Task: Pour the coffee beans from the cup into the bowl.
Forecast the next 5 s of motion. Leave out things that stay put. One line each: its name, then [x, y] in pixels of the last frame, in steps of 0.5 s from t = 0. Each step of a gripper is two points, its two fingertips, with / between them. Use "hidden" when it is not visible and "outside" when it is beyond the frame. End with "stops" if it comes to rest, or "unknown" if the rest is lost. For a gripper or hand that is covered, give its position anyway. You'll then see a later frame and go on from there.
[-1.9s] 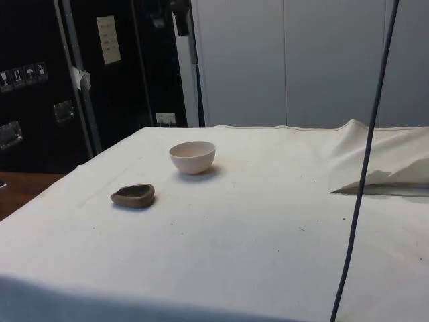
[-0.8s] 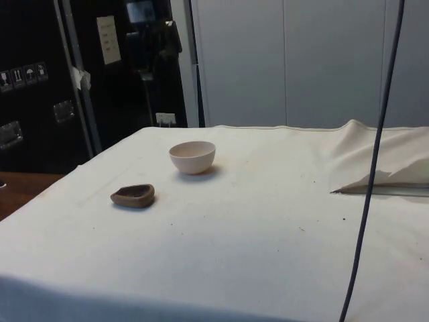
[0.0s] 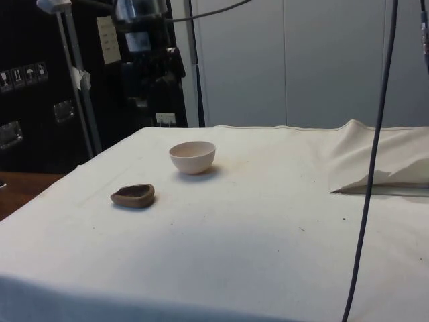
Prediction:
black two-finger gripper: [147, 121]/[175, 106] [143, 135]/[174, 121] [138, 148]/[172, 132] [139, 163]/[176, 147] [139, 167]/[177, 152] [136, 166]/[176, 152] [135, 176]/[177, 163] [138, 184]/[180, 172] [137, 183]/[180, 173] [136, 185]/[180, 176] [135, 187]/[179, 179]

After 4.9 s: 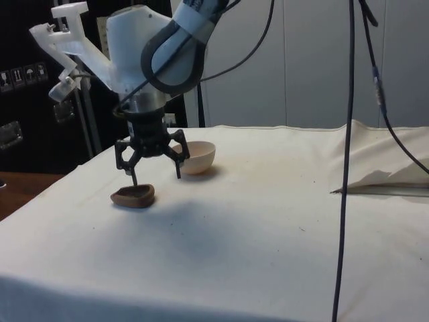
small brown cup: [133, 196] [133, 196] [133, 196] [136, 195] [140, 193] [142, 186] [145, 173] [150, 159] [155, 149] [158, 142] [169, 133]
black two-finger gripper: [135, 187]/[179, 178] [135, 188]/[178, 180] [139, 190]/[181, 185] [145, 190]/[176, 189] [153, 189]/[168, 191] [157, 182]/[165, 186] [160, 169]/[168, 171] [164, 155]/[173, 157] [169, 145]/[178, 147] [172, 137]/[182, 138] [184, 128]/[193, 130]

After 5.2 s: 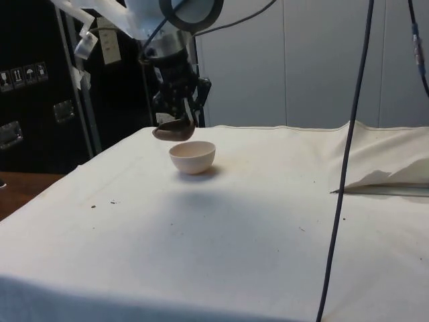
small brown cup: [174, 130] [187, 122] [190, 119] [192, 114] [194, 111] [196, 111] [199, 111] [200, 110] [194, 107] stops
black two-finger gripper: [188, 125]/[197, 126] [200, 117]/[209, 117] [202, 113]/[210, 113] [205, 109]/[212, 108] [207, 106]/[214, 105] [208, 105]/[215, 103] [210, 106]/[217, 102] [210, 104]/[217, 99] [202, 100]/[208, 96] [202, 97]/[208, 92] [203, 96]/[208, 91]

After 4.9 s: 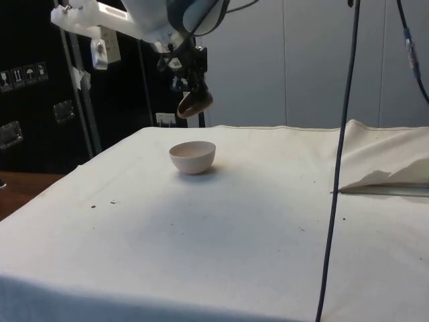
small brown cup: [195, 105] [198, 104] [198, 103] [195, 109] [195, 113] [196, 108] [195, 106] [195, 102] [194, 95] [192, 91] [189, 86]
black two-finger gripper: [202, 97]/[208, 91] [204, 96]/[209, 90] [202, 95]/[207, 89] [198, 100]/[203, 94] [196, 104]/[201, 98] [196, 99]/[201, 93] [194, 97]/[199, 91] [193, 94]/[198, 87] [191, 88]/[195, 81] [188, 85]/[192, 77] [186, 81]/[190, 74]

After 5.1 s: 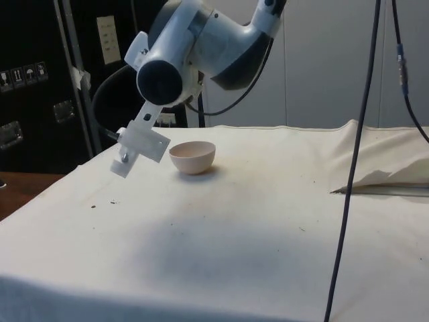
black two-finger gripper: [186, 80]/[189, 73] [184, 78]/[187, 71] [182, 78]/[185, 71] [180, 78]/[182, 71] [180, 76]/[181, 69] [180, 74]/[181, 66] [180, 71]/[181, 64] [178, 64]/[178, 57] [178, 64]/[178, 57] [177, 62]/[178, 55] [182, 53]/[184, 46]

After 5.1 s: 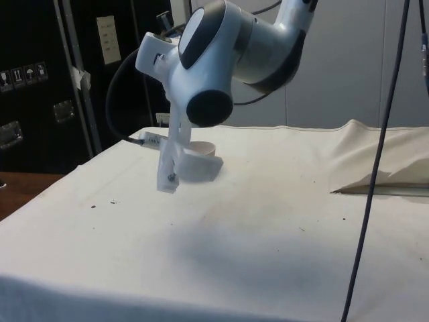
small brown cup: hidden hidden hidden hidden hidden [227, 88] [230, 95] [232, 104] [233, 113] [233, 122] [232, 130]
black two-finger gripper: [184, 51]/[185, 44] [195, 52]/[197, 45] [205, 58]/[207, 51] [212, 65]/[215, 58] [218, 72]/[221, 64] [223, 80]/[227, 73] [227, 89]/[231, 81] [230, 97]/[234, 89] [232, 105]/[236, 98] [232, 113]/[236, 106] [231, 121]/[236, 114]

